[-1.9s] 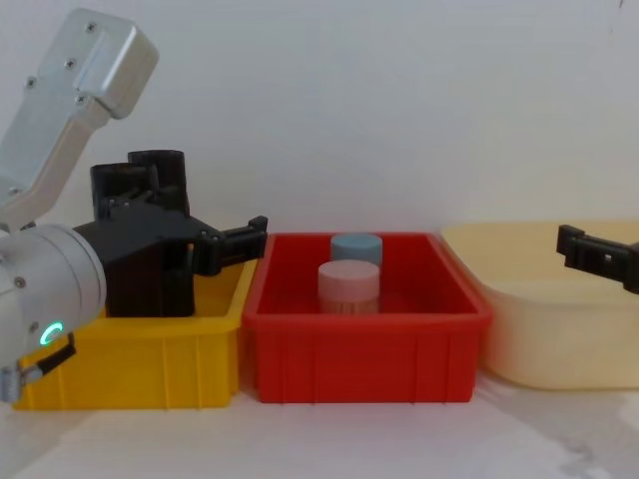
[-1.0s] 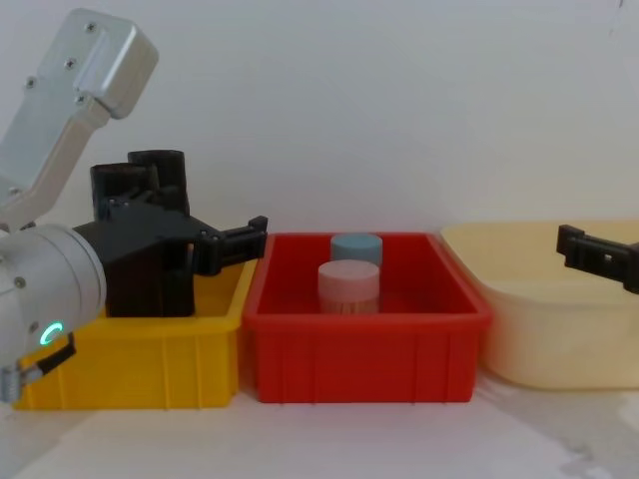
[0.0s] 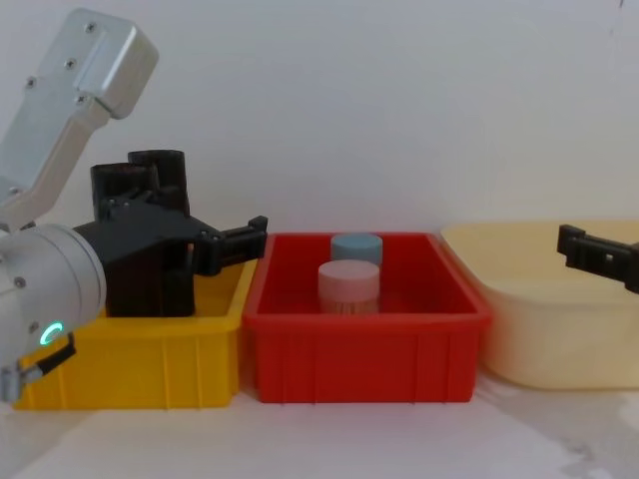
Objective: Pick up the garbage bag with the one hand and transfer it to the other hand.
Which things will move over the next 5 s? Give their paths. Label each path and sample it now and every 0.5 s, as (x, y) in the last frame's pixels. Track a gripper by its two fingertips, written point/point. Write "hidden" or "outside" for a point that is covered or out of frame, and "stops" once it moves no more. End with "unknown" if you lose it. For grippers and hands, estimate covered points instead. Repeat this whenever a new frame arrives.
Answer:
pink-lidded toothpick jar: (348, 309) (348, 309) (348, 309) (348, 309) (348, 309) (348, 309) (350, 308) (351, 306) (355, 300) (360, 292) (394, 264)
robot's right gripper: (564, 235)/outside (553, 233)/(637, 210) (476, 249)/(551, 213) (409, 266)/(477, 224) (367, 270)/(431, 227) (338, 280)/(399, 239) (332, 278)/(392, 241) (326, 291)/(384, 255) (325, 296)/(375, 265) (330, 293)/(369, 268) (368, 218)/(411, 198)

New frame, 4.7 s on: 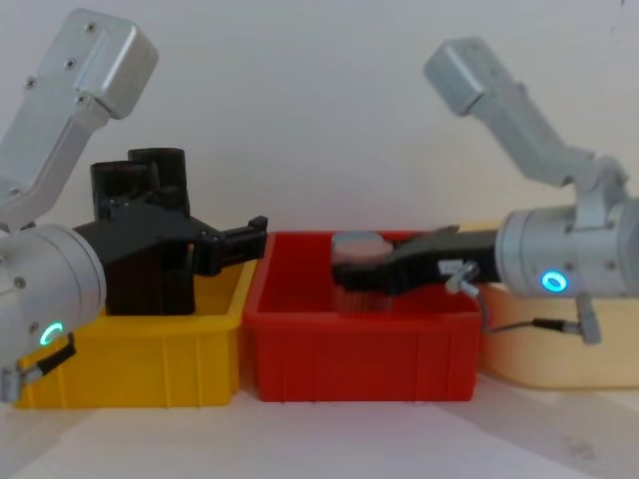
pink-lidded toothpick jar: (362, 288) (415, 248) (468, 209) (511, 188) (516, 246) (520, 292) stops
robot's left gripper: (182, 190)/(266, 221) (182, 190)/(266, 221) (182, 190)/(266, 221) (182, 190)/(266, 221) (182, 190)/(266, 221) (182, 190)/(266, 221) (182, 190)/(266, 221) (183, 188)/(267, 219) (180, 145)/(266, 171) (153, 128)/(245, 151) (66, 158)/(165, 179)
robot's right gripper: (335, 279)/(375, 255) (395, 169)/(439, 152) (453, 92)/(501, 79) (490, 170)/(536, 154) (502, 216)/(558, 192) (502, 229)/(570, 198) (510, 221)/(580, 194) (527, 212)/(600, 192) (532, 210)/(606, 191) stops

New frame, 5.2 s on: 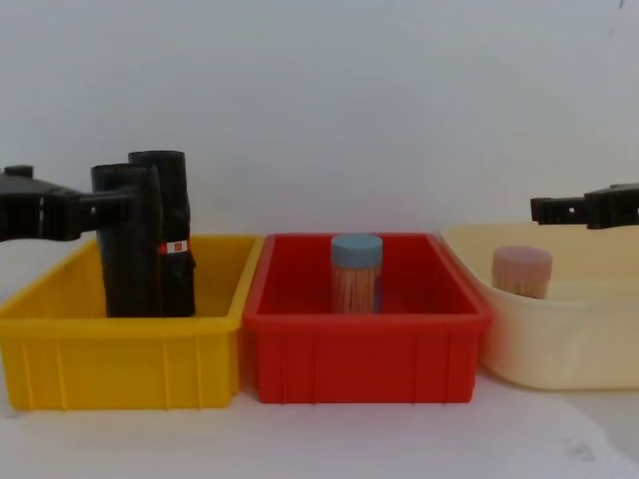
black garbage bag roll: (131, 259) (131, 259) (131, 259) (131, 259) (135, 259) (141, 243) (149, 223) (162, 178) (211, 120) (291, 104) (334, 102)
robot's left gripper: (39, 171)/(138, 192) (37, 193)/(129, 214) (63, 197)/(145, 216) (98, 205)/(172, 222) (134, 218)/(196, 232) (155, 224)/(192, 233) (161, 214)/(193, 222) (166, 139)/(199, 147) (218, 78)/(249, 83) (303, 70)/(334, 71) (346, 67)/(376, 67)

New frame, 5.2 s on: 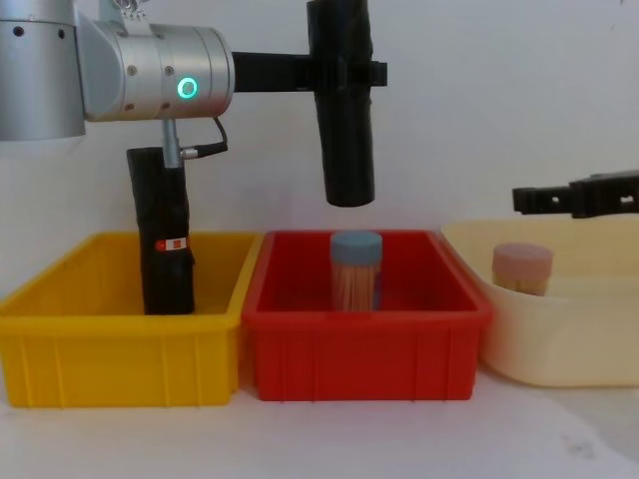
black garbage bag roll: (344, 101) (352, 100) (355, 100) (355, 100) (355, 100) (358, 100) (373, 102) (387, 104) (452, 108) (555, 111) (608, 115)
robot's left gripper: (352, 67)/(383, 66) (360, 66)/(391, 65) (362, 66)/(393, 65) (363, 66)/(394, 65) (363, 66)/(394, 65) (363, 66)/(394, 65) (360, 66)/(398, 64) (347, 66)/(411, 64) stops
robot's right gripper: (518, 200)/(591, 181) (444, 173)/(513, 155) (385, 168)/(452, 152) (343, 169)/(408, 155) (308, 166)/(373, 154) (293, 168)/(352, 159) (302, 167)/(333, 163) (322, 169)/(352, 164) (405, 174)/(435, 168) (515, 164)/(547, 157) (588, 191)/(620, 182)

